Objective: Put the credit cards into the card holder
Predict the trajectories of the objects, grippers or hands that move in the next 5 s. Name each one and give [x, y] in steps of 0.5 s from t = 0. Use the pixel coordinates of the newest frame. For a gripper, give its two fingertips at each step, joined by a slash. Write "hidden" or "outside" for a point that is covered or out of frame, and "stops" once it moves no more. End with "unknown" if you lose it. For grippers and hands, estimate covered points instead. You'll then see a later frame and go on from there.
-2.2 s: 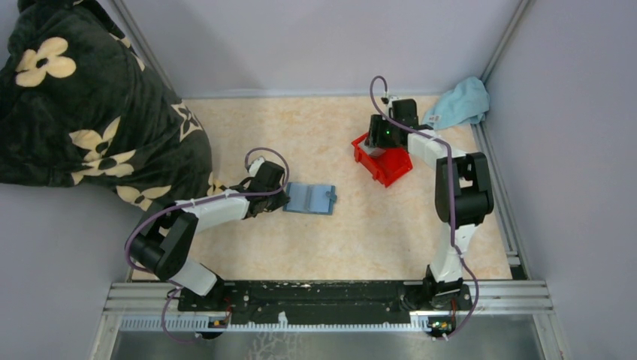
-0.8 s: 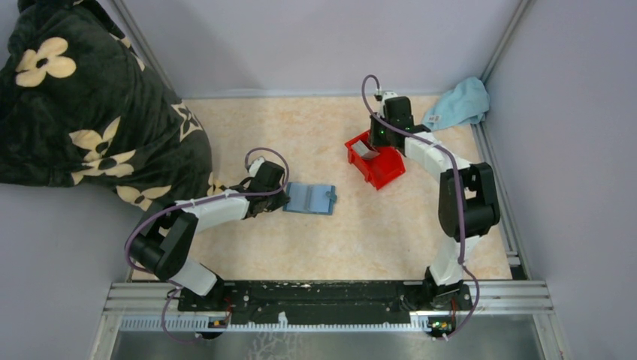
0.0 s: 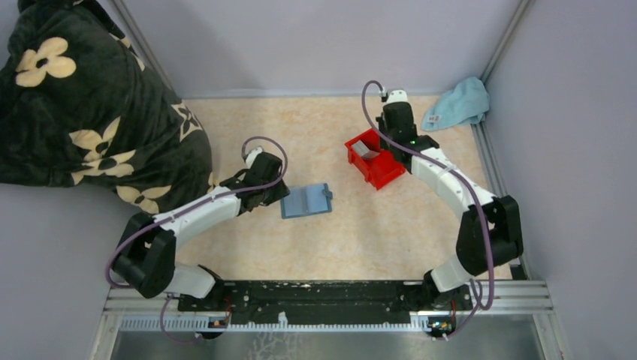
silver credit card: hidden [364, 155] [349, 182] [333, 209] [325, 224] [324, 227] [325, 227] [323, 218] [311, 207] [302, 204] [300, 203]
robot's left gripper: [279, 194]/[288, 190] [283, 179]/[293, 176] [309, 185]/[317, 187] [319, 204]/[323, 208] [321, 212]/[322, 215] [321, 218]/[321, 218] [322, 218]/[322, 218] [321, 210]/[321, 210] [301, 197]/[301, 197] [297, 199]/[297, 199] [294, 196]/[294, 196]
robot's right gripper: [387, 136]/[387, 136] [368, 153]/[369, 153] [342, 206]/[343, 206] [335, 212]/[335, 212] [331, 213]/[331, 213] [331, 214]/[332, 214] [332, 213]/[332, 213] [332, 202]/[335, 201] [331, 191]/[336, 190] stops

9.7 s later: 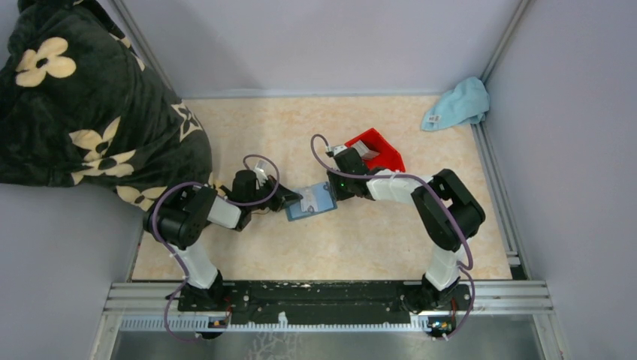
blue card holder: [311, 201] [311, 203] [311, 203] [312, 204] [312, 207] [312, 207] [311, 207] [302, 205] [290, 206] stops
silver credit card: [308, 201] [309, 202] [309, 202] [313, 202] [320, 203] [320, 203] [320, 202] [312, 206] [301, 207] stops
robot's left gripper: [302, 196]/[302, 196] [301, 199]/[301, 199] [302, 198]/[302, 198] [307, 198]/[307, 198] [315, 205]/[317, 202] [315, 205]/[318, 201] [316, 204]/[320, 201] [307, 204]/[317, 197] [289, 205]/[300, 199] [277, 191]/[288, 184] [266, 213]/[278, 207]
robot's right gripper: [332, 196]/[336, 195] [332, 196]/[335, 195] [331, 196]/[335, 195] [331, 196]/[335, 195] [331, 196]/[335, 195] [330, 197]/[333, 195] [329, 198]/[333, 196] [325, 204]/[330, 202] [319, 211]/[325, 209] [318, 188]/[333, 182] [353, 144]/[373, 139]

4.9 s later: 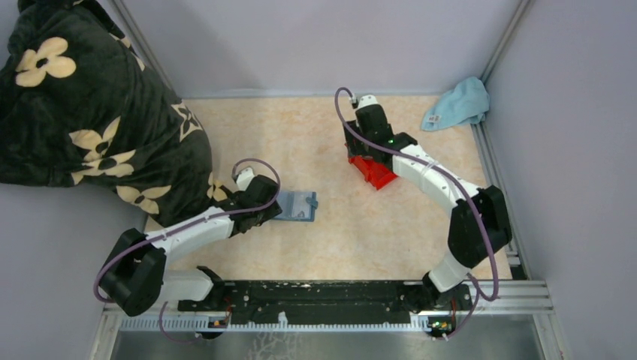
black credit card: hidden hidden hidden hidden hidden hidden hidden hidden [348, 187] [338, 204] [329, 216]
robot's left gripper: [267, 212]/[278, 206] [268, 213]/[279, 208] [270, 211]/[280, 205] [272, 209]/[282, 203] [274, 207]/[285, 201] [274, 207]/[285, 201] [274, 204]/[286, 198] [274, 189]/[285, 182] [299, 180]/[309, 180] [314, 197]/[320, 200] [311, 200]/[318, 202]
robot's right gripper: [352, 147]/[371, 142] [360, 148]/[377, 144] [359, 144]/[375, 142] [357, 145]/[365, 144] [355, 146]/[361, 145] [360, 145]/[362, 145] [376, 147]/[377, 147] [380, 134]/[381, 134] [353, 186]/[354, 186] [340, 213]/[340, 213] [337, 205]/[338, 205]

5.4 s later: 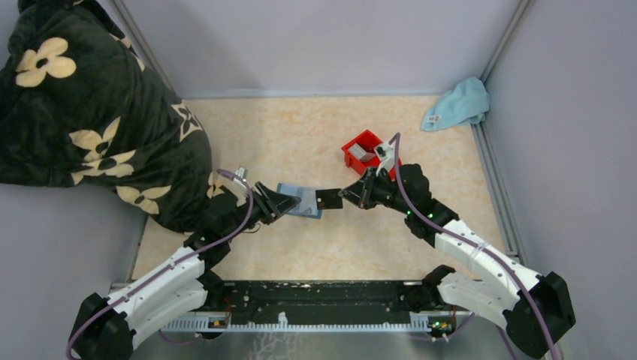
black credit card: [328, 199] [319, 203] [317, 223] [316, 223] [315, 223] [315, 223] [316, 224] [317, 226] [301, 211] [280, 194] [270, 187]
robot's left gripper: [295, 203]/[300, 198] [294, 191]/[300, 188] [317, 195]/[320, 197] [314, 205]/[316, 208] [313, 211]/[316, 214] [314, 215]/[315, 216] [315, 218]/[315, 219] [315, 221]/[315, 221] [300, 195]/[300, 195] [276, 178]/[276, 178] [270, 186]/[270, 186]
robot's right gripper: [339, 192]/[340, 191] [328, 194]/[329, 194] [324, 211]/[324, 211] [326, 212]/[327, 212] [326, 212]/[326, 212] [322, 209]/[323, 209] [321, 209]/[321, 209] [321, 208]/[321, 208] [325, 189]/[330, 188] [318, 190]/[323, 189] [320, 201]/[325, 200]

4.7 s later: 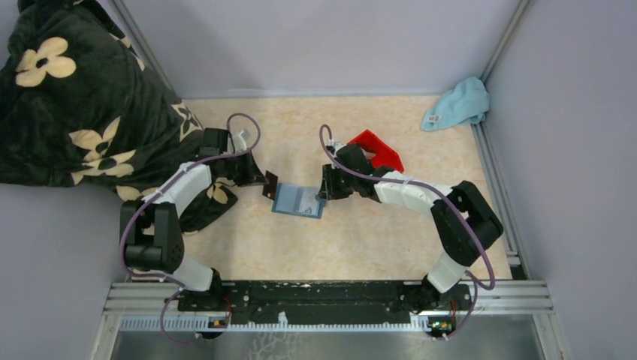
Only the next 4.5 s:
black credit card: [270, 185] [270, 190] [269, 194] [268, 196] [266, 197] [265, 192] [267, 194] [270, 197] stops
robot's left gripper: [269, 182]/[269, 182] [270, 188]/[270, 188] [268, 190]/[268, 190] [267, 194]/[267, 194] [263, 193]/[263, 193] [265, 188]/[265, 188] [268, 190]/[268, 190] stops

